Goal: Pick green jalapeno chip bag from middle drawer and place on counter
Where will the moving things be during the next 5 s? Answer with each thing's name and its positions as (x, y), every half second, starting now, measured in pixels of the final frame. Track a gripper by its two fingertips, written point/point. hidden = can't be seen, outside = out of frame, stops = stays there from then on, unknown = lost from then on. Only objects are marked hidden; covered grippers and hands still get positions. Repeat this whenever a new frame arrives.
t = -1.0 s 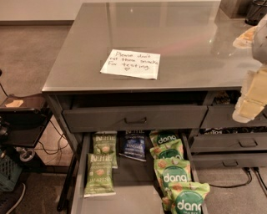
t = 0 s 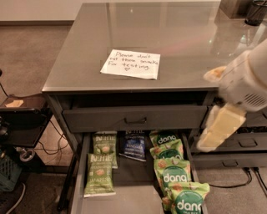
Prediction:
robot gripper: (205, 76)/(202, 148) (172, 103)/(166, 171) (163, 109)/(154, 175) (161, 110)/(152, 174) (148, 121)/(143, 180) (134, 132)/(131, 183) (125, 137)/(121, 183) (125, 140)/(121, 186) (123, 146)/(119, 191) (114, 149)/(112, 194) (105, 150)/(105, 194)

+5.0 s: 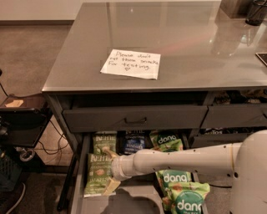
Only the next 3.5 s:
robot gripper: (105, 150)/(105, 194) (102, 149)/(103, 191) (99, 148)/(101, 189) (99, 150)/(101, 191) (101, 154)/(100, 191) (102, 157)/(102, 188) (104, 159)/(104, 184) (105, 160)/(105, 182)

